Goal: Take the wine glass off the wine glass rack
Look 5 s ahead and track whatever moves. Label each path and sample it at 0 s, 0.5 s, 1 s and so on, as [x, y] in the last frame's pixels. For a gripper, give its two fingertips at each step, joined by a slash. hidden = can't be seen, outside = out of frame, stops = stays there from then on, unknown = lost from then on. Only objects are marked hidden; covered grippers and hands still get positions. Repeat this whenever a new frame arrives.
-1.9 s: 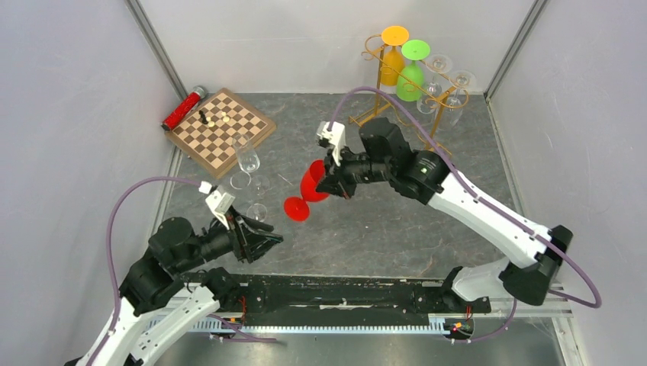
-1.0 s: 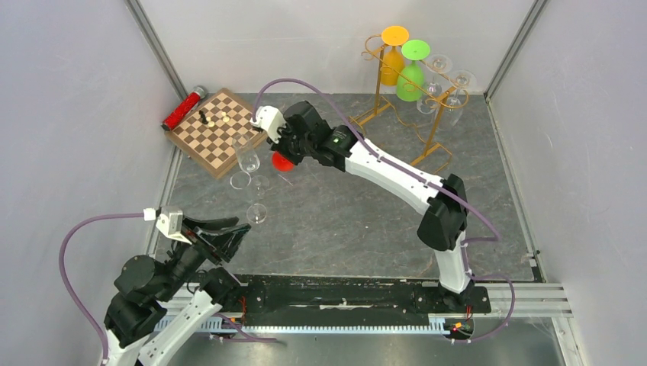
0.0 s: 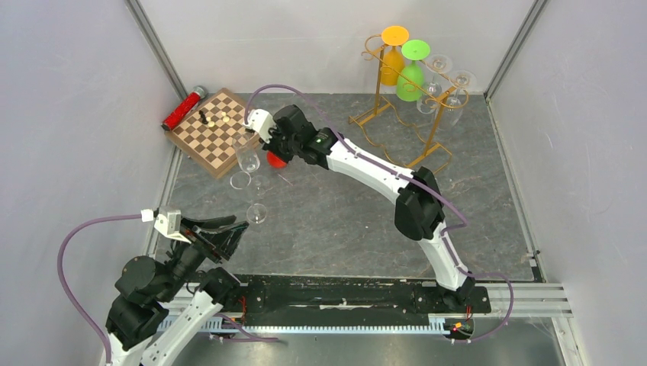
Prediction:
robot's right gripper: [274, 150]/[274, 149] [277, 152]/[277, 151] [275, 155]/[276, 153] [271, 160]/[278, 148] [265, 154]/[274, 138] [271, 140]/[282, 120] [322, 147]/[340, 125] [381, 154]/[408, 138] [420, 163]/[449, 156] [432, 180]/[458, 181] [426, 177]/[450, 179]

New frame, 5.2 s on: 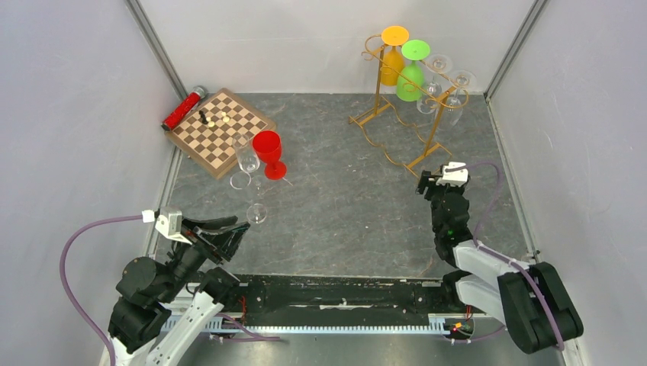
gold wire glass rack: [411, 111] [411, 111] [411, 111] [411, 111] [411, 111] [411, 111] [411, 111] [406, 111] [394, 110] [381, 111] [369, 113]
orange wine glass: [393, 56] [393, 56] [393, 56] [393, 56] [393, 56] [393, 56] [393, 56] [390, 55] [384, 54] [378, 55] [374, 57]
green wine glass: [412, 71] [412, 71] [412, 71] [412, 71] [412, 71] [412, 71] [412, 71] [409, 70] [400, 70] [390, 72] [382, 76]
clear wine glass: [456, 98] [456, 98] [456, 98] [456, 98] [456, 98] [456, 98] [456, 98] [451, 98] [437, 100] [420, 106] [405, 113]
clear wine glass: [433, 85] [433, 85] [433, 85] [433, 85] [433, 85] [433, 85] [432, 85] [429, 85] [418, 85] [405, 90] [393, 95]
robot's right gripper: [424, 170]/[448, 171] [420, 153]/[444, 155] [413, 149]/[436, 149] [406, 146]/[427, 143] [400, 147]/[420, 143] [410, 150]/[433, 149] [407, 139]/[429, 138] [401, 137]/[422, 134] [390, 139]/[409, 135] [378, 143]/[391, 139] [361, 149]/[374, 144]

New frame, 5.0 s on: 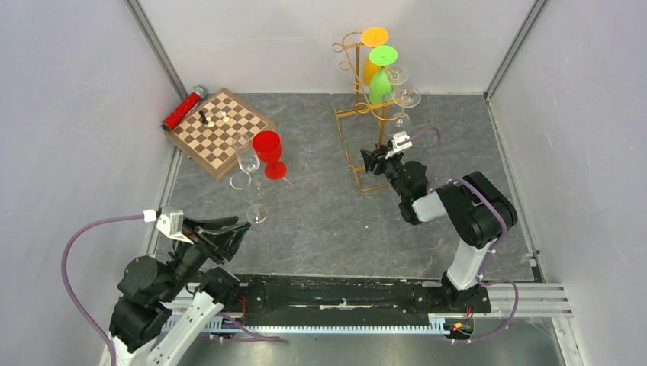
gold wire glass rack: [369, 113] [361, 115] [353, 124] [343, 132] stops
orange wine glass: [374, 57] [372, 60] [371, 68] [368, 78] stops
green wine glass: [382, 76] [376, 80] [372, 88] [365, 99] stops
clear wine glass: [404, 113] [389, 121] [374, 135] [363, 147] stops
clear wine glass: [393, 95] [384, 100] [373, 111] [364, 123] stops
robot's left gripper: [238, 216]/[247, 221] [238, 216]/[247, 221] [238, 216]/[247, 221] [238, 216]/[247, 221] [238, 216]/[247, 221] [238, 216]/[247, 221] [237, 215]/[246, 220] [238, 213]/[248, 217] [240, 208]/[251, 210] [244, 208]/[255, 210] [245, 209]/[256, 211]
robot's right gripper: [361, 149]/[374, 144] [349, 154]/[359, 149] [338, 166]/[346, 159] [323, 184]/[332, 174] [330, 191]/[343, 178] [340, 197]/[353, 181] [356, 195]/[374, 182] [370, 183]/[397, 175] [374, 152]/[401, 148] [374, 128]/[393, 133] [373, 132]/[384, 138]

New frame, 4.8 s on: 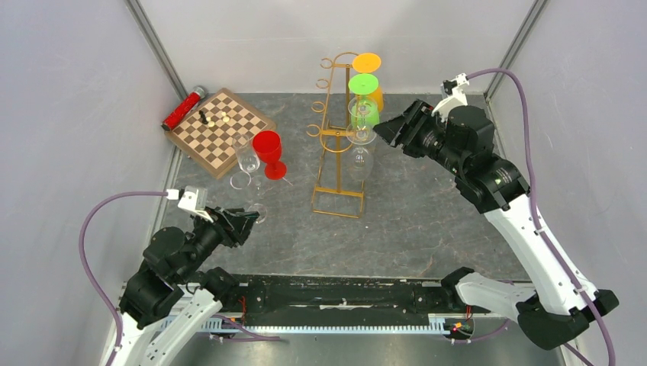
clear wine glass: [361, 152] [361, 152] [361, 152] [362, 149] [363, 148] [365, 146] [369, 143] [373, 139] [375, 146] [371, 171] [357, 199]
robot's left gripper: [245, 209]/[256, 211] [245, 209]/[257, 211] [245, 209]/[257, 211] [245, 208]/[257, 211] [246, 208]/[258, 211] [246, 208]/[258, 211] [246, 208]/[258, 211] [246, 208]/[258, 211] [248, 208]/[263, 211] [259, 210]/[274, 214] [276, 212]/[287, 212]
robot's right gripper: [376, 126]/[389, 132] [370, 132]/[379, 138] [369, 133]/[374, 137] [370, 131]/[371, 132] [369, 129]/[369, 129] [372, 129]/[373, 130] [376, 126]/[376, 127] [381, 123]/[382, 123] [387, 138]/[387, 138] [381, 167]/[382, 166] [361, 203]/[361, 202]

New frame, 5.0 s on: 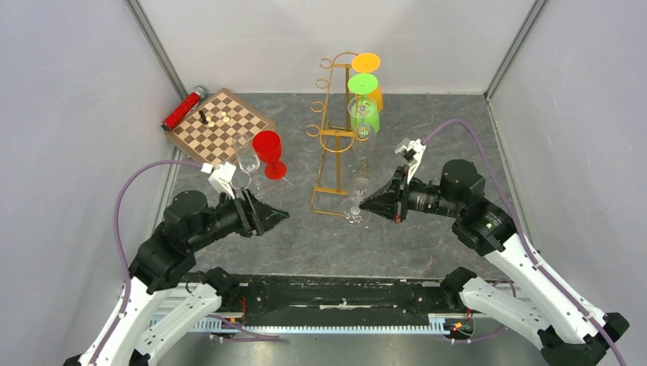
clear wine glass: [357, 199] [332, 207] [314, 210] [301, 210] [296, 209] [301, 212] [295, 238] [286, 264] [283, 274] [282, 281] [281, 284]
robot's left gripper: [276, 212]/[287, 212] [293, 220]/[301, 217] [299, 227]/[304, 223] [300, 231]/[304, 226] [304, 227]/[304, 227] [306, 231]/[306, 231] [298, 258]/[298, 258] [283, 286]/[283, 286] [277, 299]/[277, 299] [276, 302]/[276, 302] [275, 305]/[275, 305]
robot's right gripper: [360, 203]/[360, 203] [342, 220]/[342, 219] [314, 238]/[314, 238] [301, 242]/[301, 241] [297, 245]/[297, 244] [297, 247]/[300, 228] [309, 229]/[315, 209] [310, 242]/[315, 218] [307, 263]/[306, 243] [306, 276]/[303, 264] [304, 277]/[303, 273]

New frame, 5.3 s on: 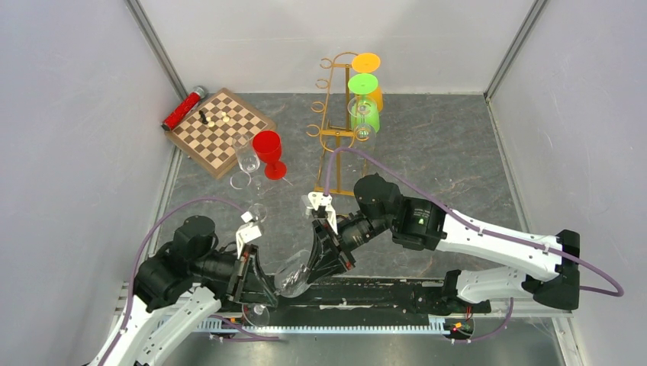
clear wine glass: [281, 285] [298, 280] [349, 232] [401, 183] [432, 145] [434, 129] [435, 122] stops
robot's left gripper: [278, 298]/[278, 301] [280, 276]/[282, 283] [283, 247]/[287, 253] [282, 234]/[287, 239] [279, 231]/[285, 236] stops
robot's right gripper: [305, 280]/[304, 277] [317, 276]/[317, 276] [359, 234]/[359, 233] [402, 185]/[403, 185] [428, 140]/[429, 140] [435, 111]/[436, 111] [434, 112]/[435, 112] [433, 112]/[434, 113] [430, 106]/[441, 108] [430, 90]/[446, 93] [426, 86]/[448, 88]

